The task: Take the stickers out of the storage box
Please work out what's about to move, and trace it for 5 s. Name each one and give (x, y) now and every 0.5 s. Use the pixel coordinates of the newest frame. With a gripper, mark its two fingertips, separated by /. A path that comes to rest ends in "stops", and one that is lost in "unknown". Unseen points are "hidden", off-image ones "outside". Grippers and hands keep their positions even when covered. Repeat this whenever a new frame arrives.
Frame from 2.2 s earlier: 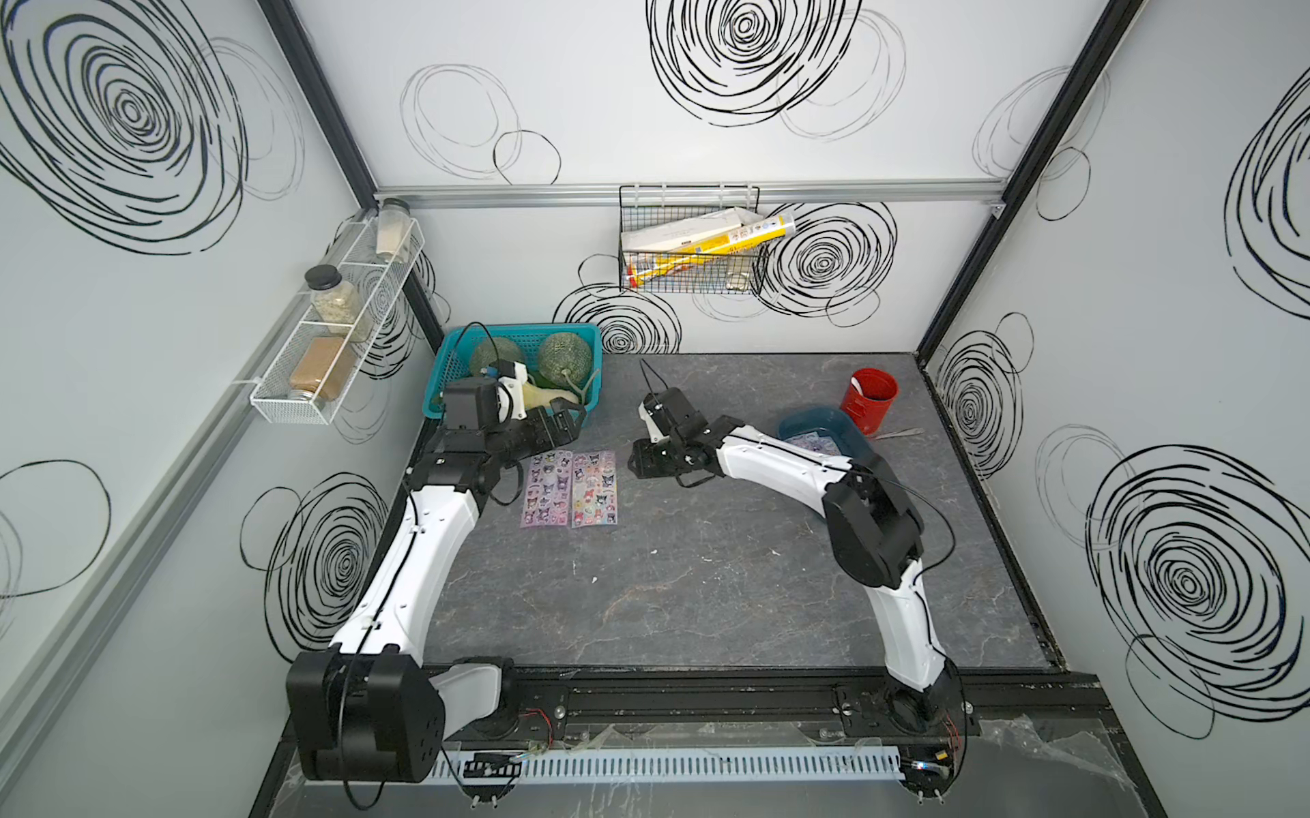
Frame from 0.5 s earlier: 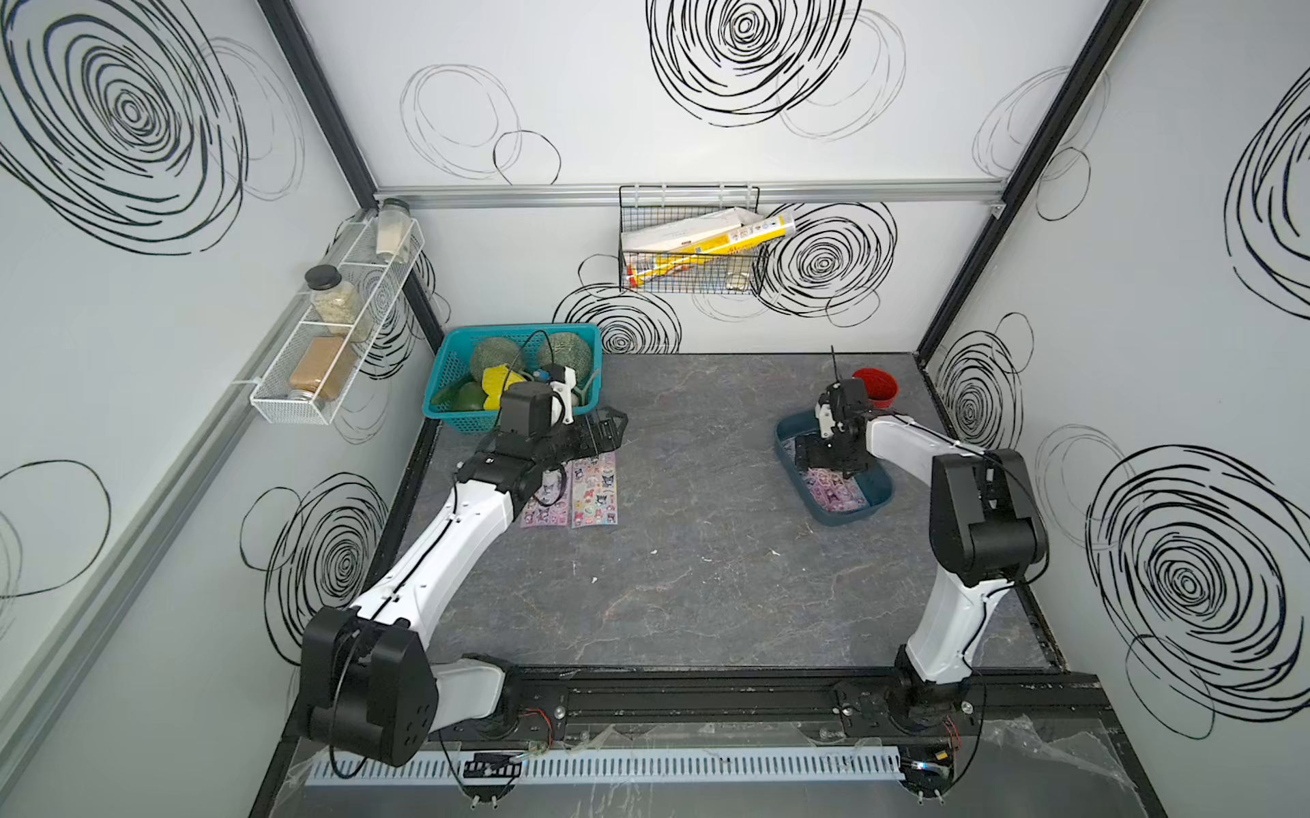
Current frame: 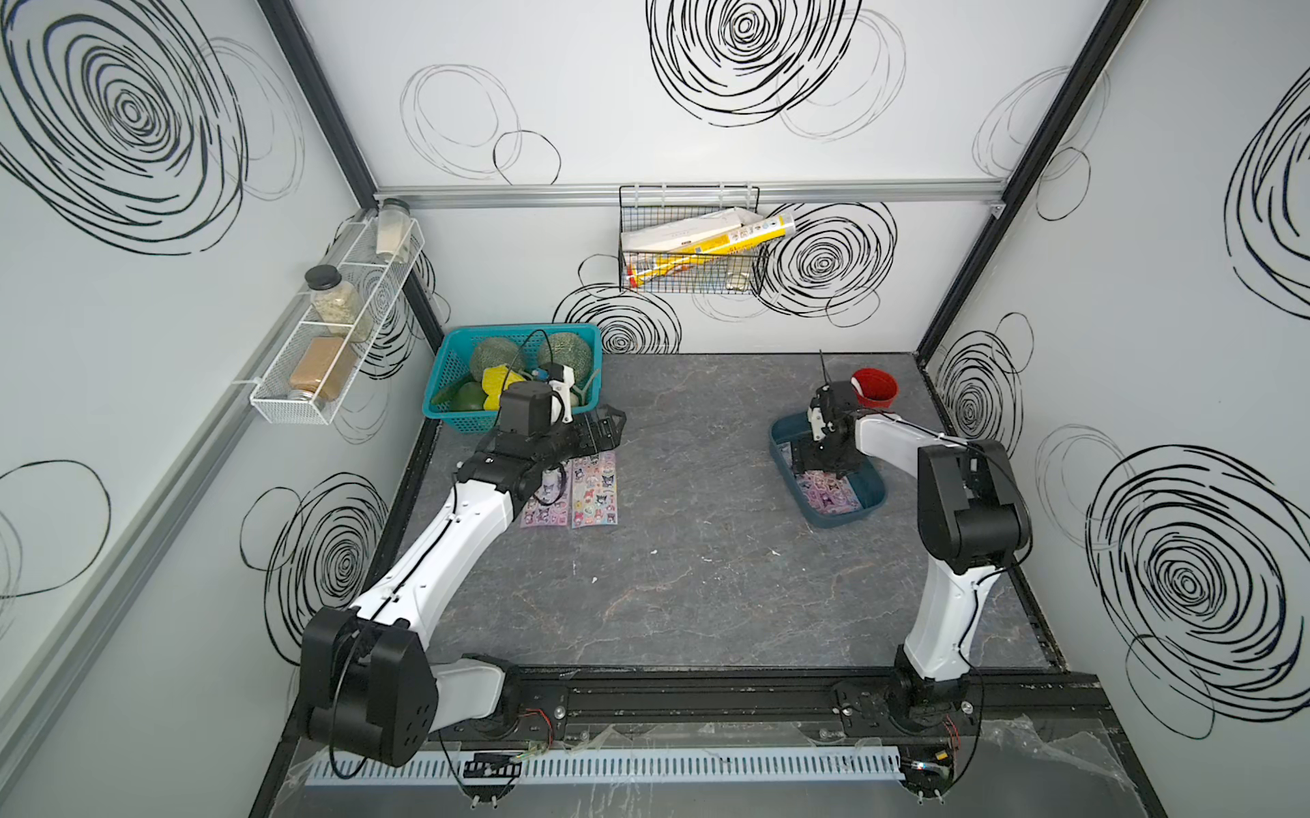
purple-pink sticker sheet: (823, 476) (823, 476) (823, 475) (827, 471) (823, 454) (812, 425) (789, 425) (763, 434) (746, 437) (739, 433) (733, 430)
robot's left gripper: (587, 424)/(628, 416) (592, 421)/(633, 415) (603, 422)/(643, 417) (616, 419)/(658, 416) (628, 419)/(668, 417) (657, 425)/(694, 427) (702, 440)/(730, 446) (724, 444)/(742, 449) (732, 442)/(742, 445) (732, 442)/(743, 445) (734, 440)/(734, 440)
robot's right gripper: (794, 466)/(832, 466) (805, 466)/(830, 466) (813, 465)/(830, 465) (820, 461)/(831, 462) (826, 446)/(832, 447) (818, 417)/(822, 419) (788, 417)/(790, 419) (767, 423)/(769, 424) (747, 427)/(749, 429) (739, 421)/(740, 422) (737, 421)/(739, 422)

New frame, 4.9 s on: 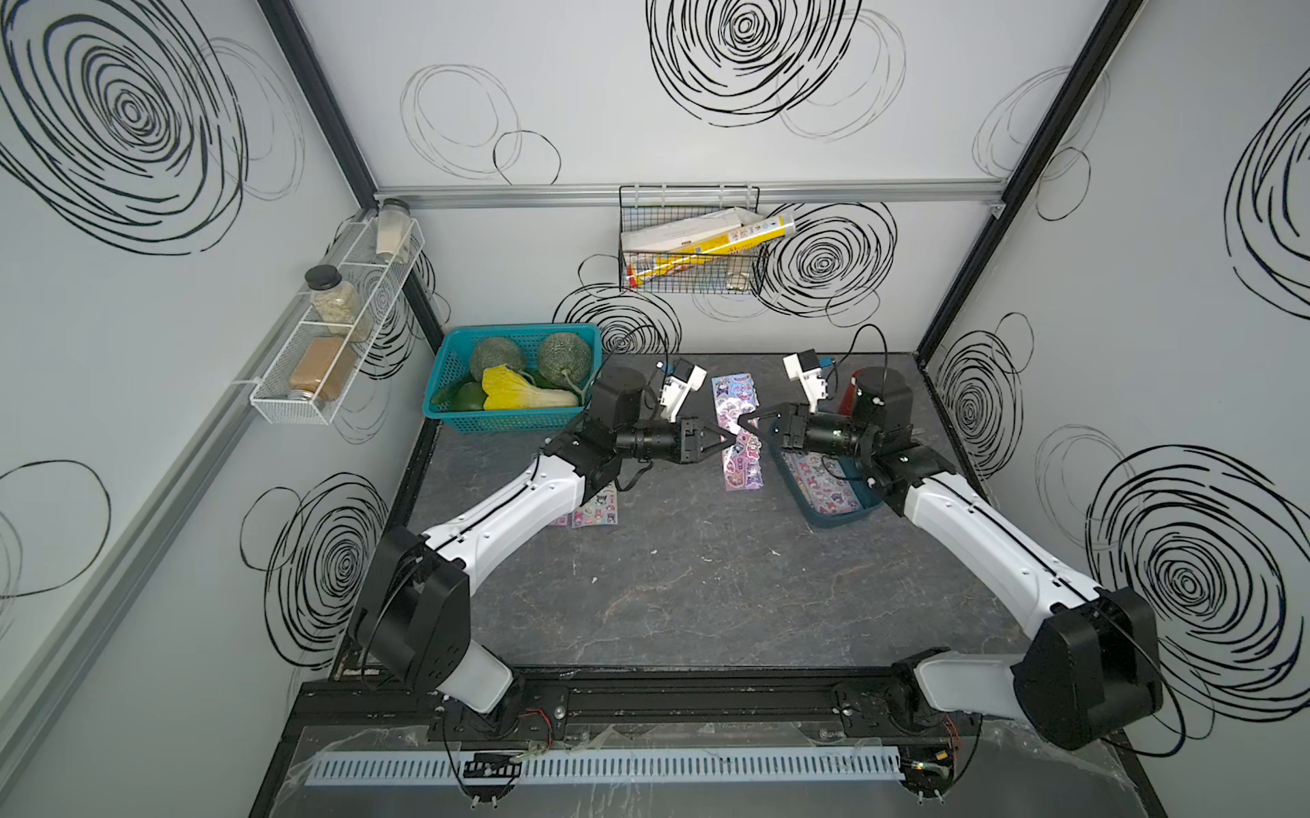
purple-pink sticker sheet: (737, 431) (704, 418) (702, 432) (712, 434) (695, 426) (700, 429) (700, 431) (701, 435) (699, 440) (632, 474) (649, 487)
robot's left gripper: (734, 440)/(735, 440) (707, 428)/(707, 428) (698, 442)/(698, 442) (707, 445)/(707, 445) (687, 437)/(687, 437) (684, 439)/(684, 439) (683, 439)/(683, 439) (681, 445)/(682, 445) (648, 443)/(661, 442) (609, 430)/(624, 427) (605, 428)/(620, 425)
robot's right gripper: (737, 421)/(739, 422) (735, 421)/(746, 426) (725, 424)/(733, 434) (712, 433)/(713, 441) (715, 432)/(714, 438) (717, 431)/(716, 434) (717, 429)/(717, 430) (714, 438)/(714, 438) (704, 443)/(705, 444) (639, 473)/(639, 474) (658, 485)/(659, 485)

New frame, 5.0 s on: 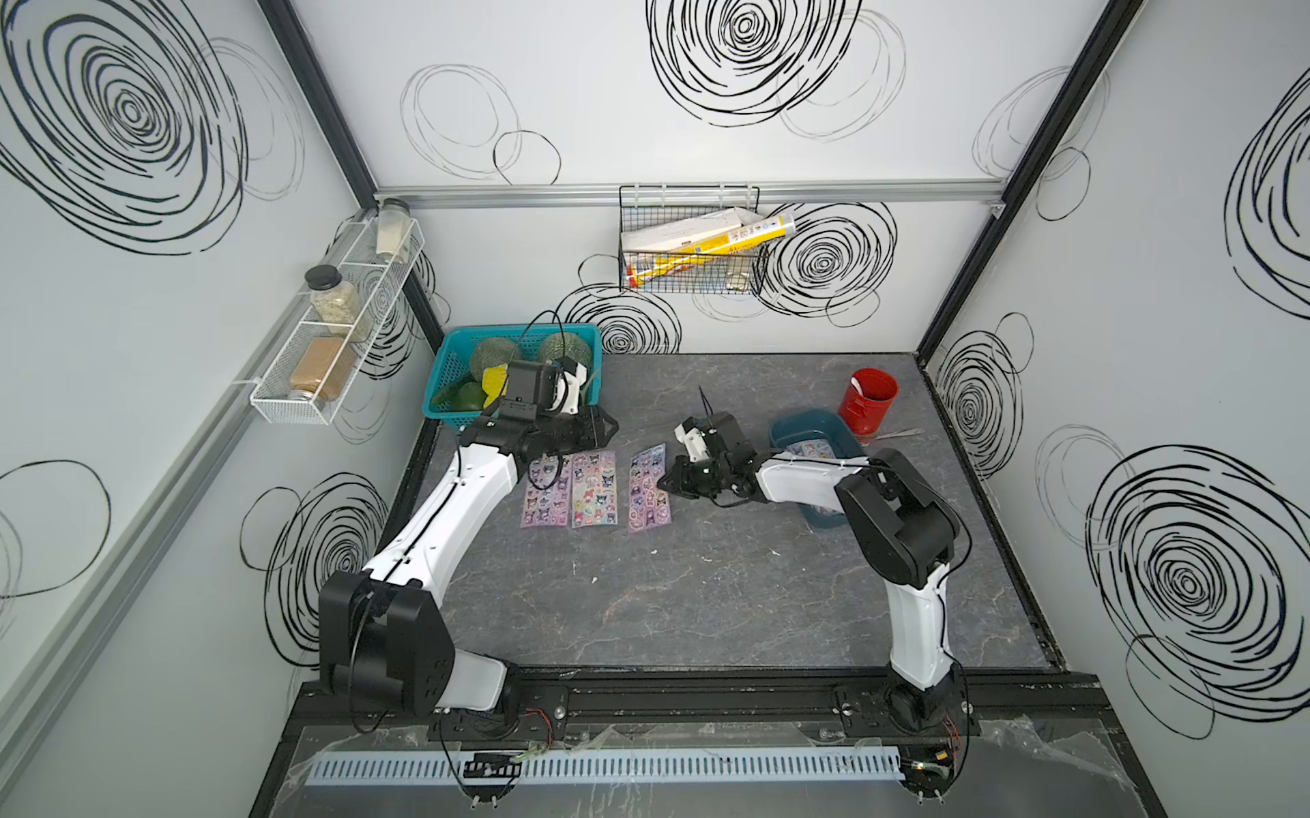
robot's left gripper: (605, 428)/(620, 425) (607, 429)/(622, 425) (607, 429)/(623, 426) (607, 430)/(623, 426) (609, 430)/(625, 427) (613, 430)/(629, 427) (632, 437)/(648, 435) (641, 441)/(656, 439) stops
robot's right gripper: (658, 485)/(659, 485) (657, 483)/(658, 484) (650, 481)/(652, 482) (647, 481)/(655, 483) (649, 480)/(661, 482) (661, 468)/(673, 469) (788, 427)/(805, 432) (818, 462)/(854, 470) (805, 474)/(846, 478) (811, 469)/(842, 471) (820, 467)/(840, 469)

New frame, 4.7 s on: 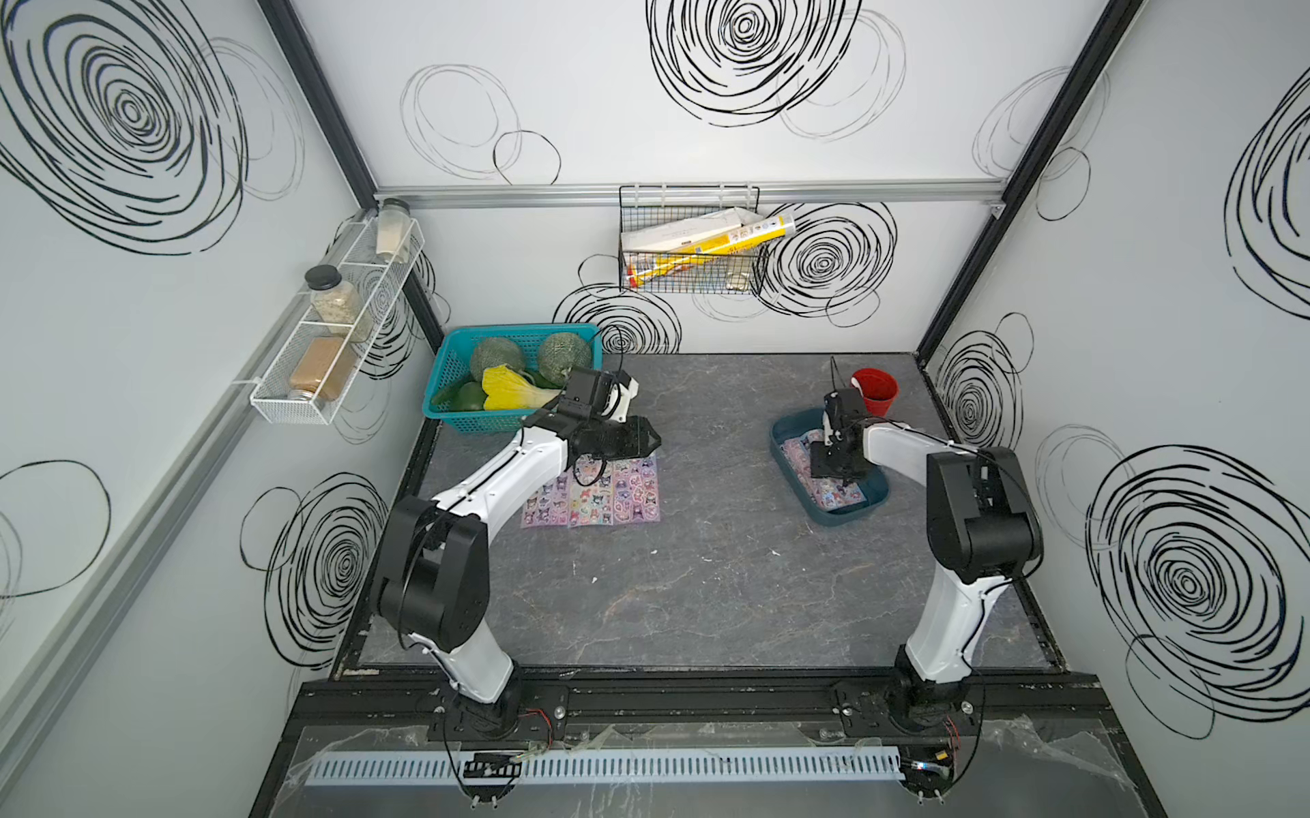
pale lilac sticker sheet: (823, 472) (828, 465) (833, 455) (836, 443) (813, 445) (771, 459) (744, 461) (733, 463) (720, 458) (704, 456) (708, 476)
robot's left gripper: (649, 440)/(664, 438) (649, 440)/(665, 438) (655, 442)/(671, 440) (674, 439)/(689, 437) (705, 440)/(719, 437) (717, 438)/(729, 434) (721, 435)/(732, 432) (723, 434)/(729, 432) (722, 431)/(722, 431) (692, 428)/(693, 428) (703, 449)/(703, 449)
robot's right gripper: (816, 469)/(840, 470) (825, 460)/(841, 461) (828, 457)/(839, 458) (835, 438)/(845, 439) (806, 439)/(816, 441) (766, 454)/(775, 455) (738, 458)/(746, 459) (726, 458)/(734, 459) (721, 460)/(735, 462) (731, 463)/(752, 469) (728, 480)/(737, 476)

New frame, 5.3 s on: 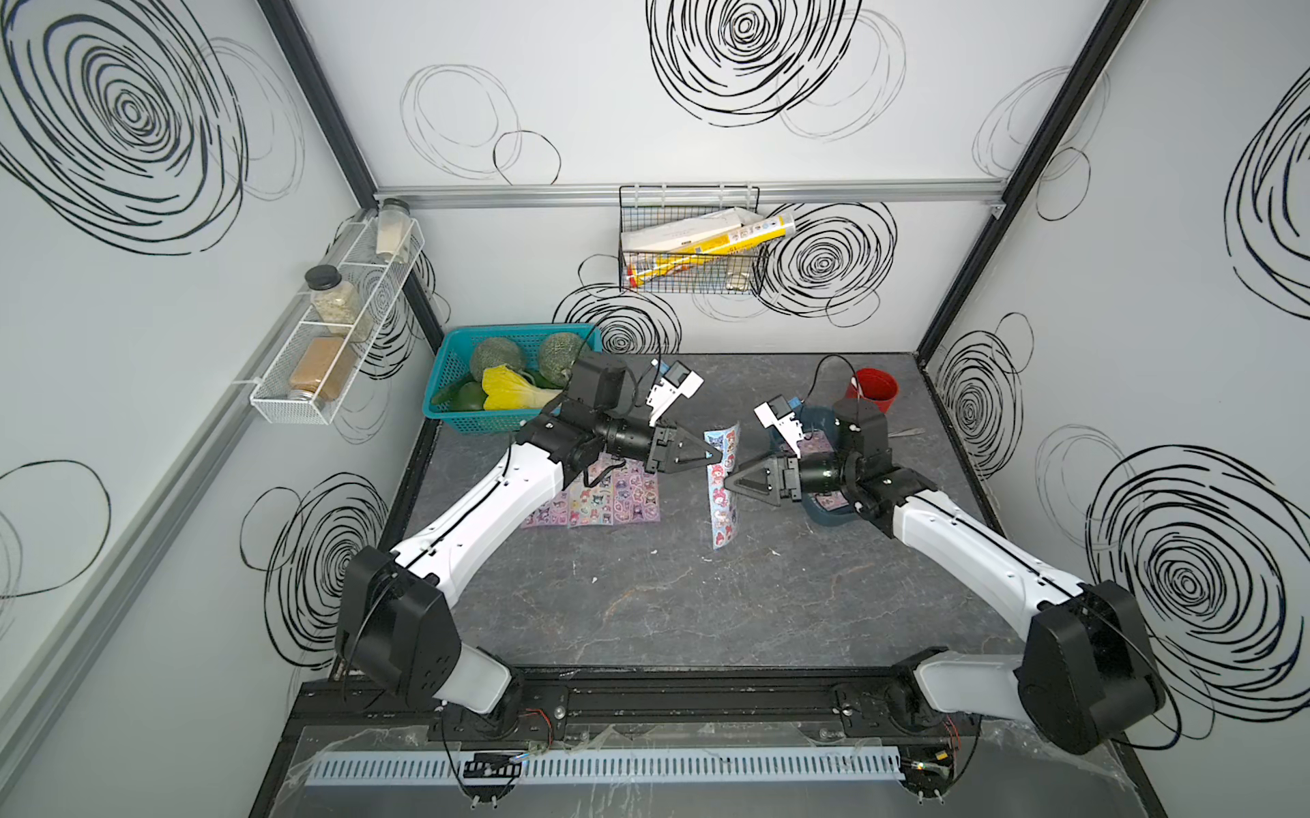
pale lilac sticker sheet: (720, 487) (725, 489) (723, 480) (718, 477) (707, 476) (699, 477) (693, 478) (686, 479) stops
robot's left gripper: (718, 460)/(718, 460) (713, 459)/(713, 459) (700, 449)/(701, 449) (694, 451)/(695, 451) (663, 437)/(677, 440) stops
robot's right gripper: (725, 484)/(727, 476) (732, 490)/(726, 475) (731, 485)/(729, 479) (723, 482)/(723, 482) (713, 479)/(714, 479) (678, 476)/(679, 476) (696, 479)/(697, 480) (685, 479)/(691, 480) (683, 477)/(693, 479) (686, 474)/(699, 475) (697, 474)/(712, 475)

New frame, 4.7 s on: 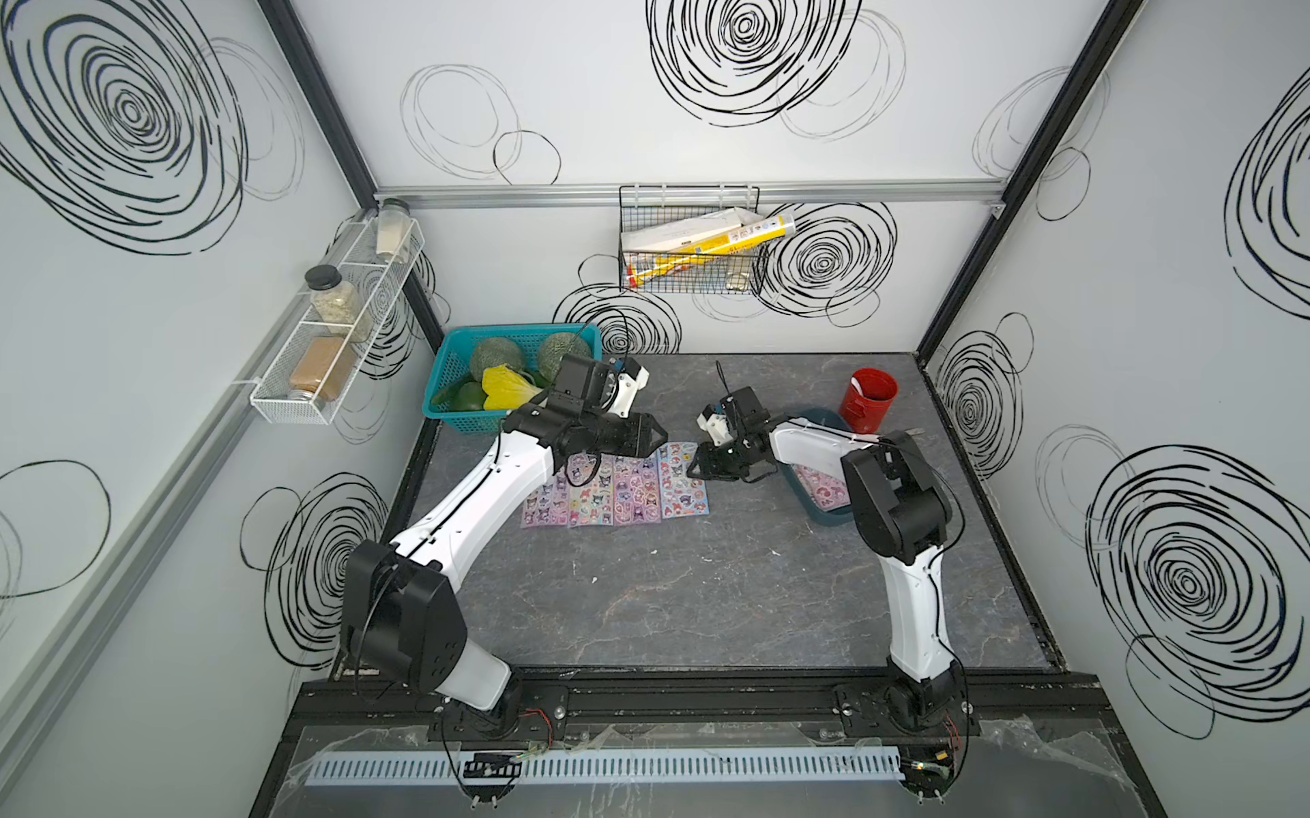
robot's left gripper: (654, 434)/(669, 436) (653, 434)/(669, 436) (646, 420)/(663, 422) (638, 413)/(655, 414) (627, 404)/(644, 406) (633, 433)/(650, 435) (641, 429)/(658, 432) (644, 435)/(660, 437) (648, 439)/(665, 441) (656, 443)/(672, 446) (665, 448)/(681, 452)
robot's right gripper: (690, 473)/(704, 474) (709, 473)/(725, 473) (800, 441)/(818, 444) (806, 458)/(839, 461) (804, 450)/(843, 452) (802, 459)/(848, 460) (800, 465)/(843, 466) (809, 464)/(839, 464) (815, 460)/(836, 460) (816, 467)/(834, 468) (819, 455)/(834, 456)

